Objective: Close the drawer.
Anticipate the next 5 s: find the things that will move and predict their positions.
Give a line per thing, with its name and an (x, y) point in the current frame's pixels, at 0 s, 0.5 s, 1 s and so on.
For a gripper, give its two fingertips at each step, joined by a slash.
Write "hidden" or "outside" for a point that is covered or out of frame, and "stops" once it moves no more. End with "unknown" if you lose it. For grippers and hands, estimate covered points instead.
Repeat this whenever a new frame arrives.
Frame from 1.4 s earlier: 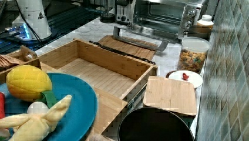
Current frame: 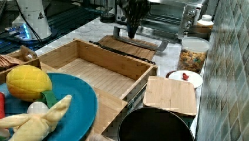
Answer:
wooden drawer with black handle: (96, 74) (95, 74) (94, 75) (91, 78) (84, 82) (63, 97) (56, 103) (53, 105) stops
black robot gripper: (131, 38)/(133, 37) (127, 45)/(129, 44) (123, 51)/(125, 51) (118, 57)/(120, 56) (112, 61)/(114, 60) (95, 74)/(97, 73) (87, 80)/(89, 79) (84, 83)/(86, 81) stops

